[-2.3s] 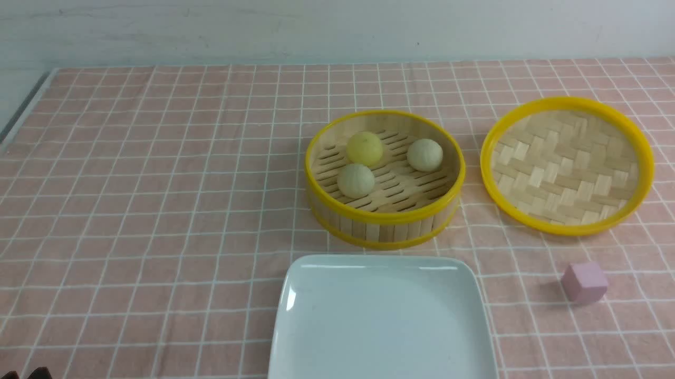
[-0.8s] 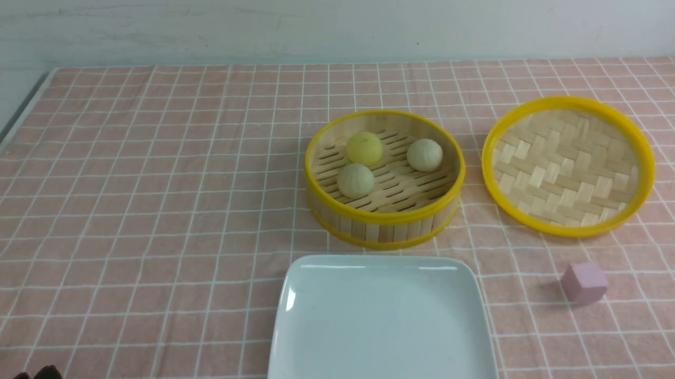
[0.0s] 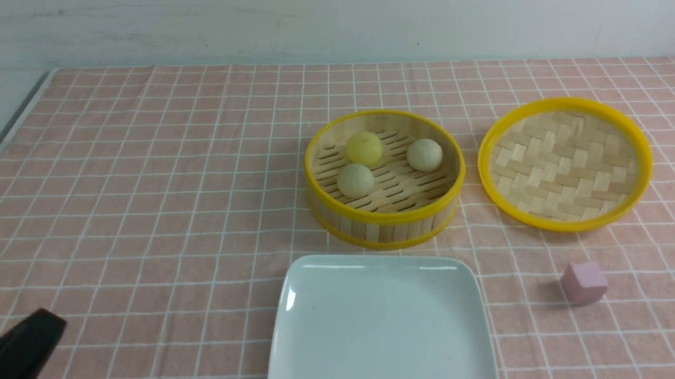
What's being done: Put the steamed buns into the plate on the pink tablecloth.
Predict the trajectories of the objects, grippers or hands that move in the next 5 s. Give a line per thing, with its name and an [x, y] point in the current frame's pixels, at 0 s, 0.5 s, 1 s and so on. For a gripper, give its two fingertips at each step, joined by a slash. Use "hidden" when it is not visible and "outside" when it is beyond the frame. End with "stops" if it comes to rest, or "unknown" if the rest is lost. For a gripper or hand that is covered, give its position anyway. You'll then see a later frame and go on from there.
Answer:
white steamed bun: [425, 155] [425, 155] [425, 155] [425, 155] hidden hidden hidden [469, 176] [431, 263] [402, 333] [408, 337]
robot's left gripper: [57, 328]/[58, 326] [87, 373]/[87, 373] outside outside outside/[107, 377] [102, 360]/[107, 357] [110, 322]/[114, 319] [105, 338]/[110, 335] [98, 344]/[104, 341] [92, 351]/[101, 347] [103, 324]/[109, 321]
robot's right gripper: outside outside [484, 164]/[488, 163] [416, 143]/[438, 135] [404, 157]/[418, 151] [406, 156]/[408, 155] [417, 150]/[419, 149] [463, 167]/[466, 166] [396, 320]/[398, 318] [387, 332]/[408, 315] [563, 258]/[581, 247]

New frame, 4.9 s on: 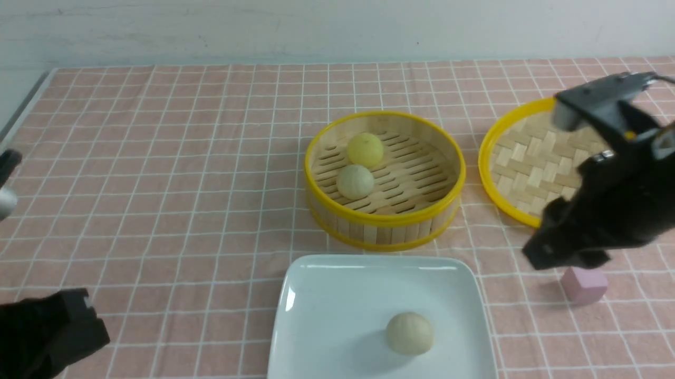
white steamed bun: [409, 333] [403, 356] stops
white steamed bun: [355, 180] [355, 180] [355, 180] [350, 175] [332, 178] [343, 310] [349, 312] stops
yellow steamed bun: [365, 148] [365, 148] [365, 148] [365, 148] [365, 148] [365, 148] hidden [366, 149] [344, 121] [308, 75] hidden
robot's left gripper: [92, 341]/[101, 336] [211, 233]/[211, 233] [339, 171]/[359, 169] [354, 186]/[366, 186] [307, 133]/[309, 133] [341, 298]/[349, 299] [364, 206]/[390, 206] [365, 131]/[379, 129] [358, 150]/[365, 149] [308, 54]/[310, 54] outside
robot's right gripper: [522, 260]/[550, 245] outside outside outside outside outside outside [665, 375]/[668, 371] [663, 371]/[668, 366] stops

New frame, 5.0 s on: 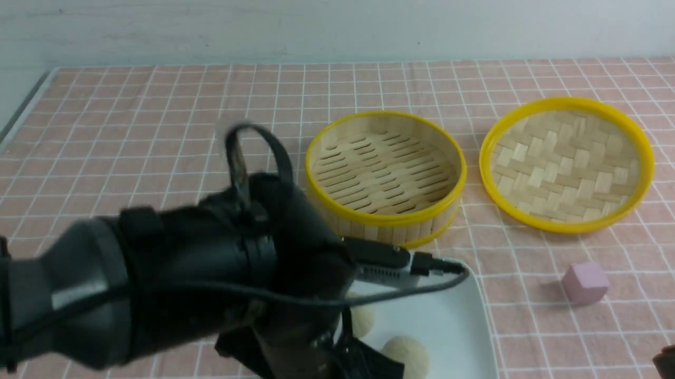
yellow steamed bun: hidden hidden [405, 284] [405, 302] stops
robot's left gripper: outside [343, 299]/[345, 300] [406, 269]/[409, 270] [399, 267]/[436, 277] [397, 228]/[402, 230] [392, 235]/[392, 235] [389, 237]/[390, 237] [382, 221]/[384, 221] [284, 183]/[286, 184] [250, 281]/[253, 282] [269, 256]/[273, 257]
robot's right gripper: [660, 369]/[667, 363] [659, 369]/[666, 362] [658, 371]/[666, 362] outside outside outside outside outside outside stops

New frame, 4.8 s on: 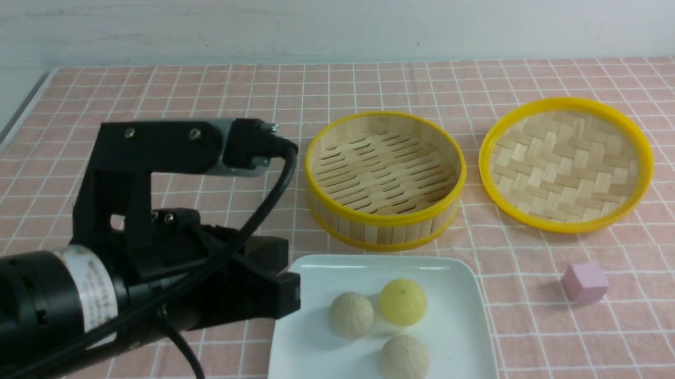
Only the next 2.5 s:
robot's left gripper: [276, 251]/[280, 252] [255, 260]/[261, 261] [28, 323]/[37, 323] outside stops

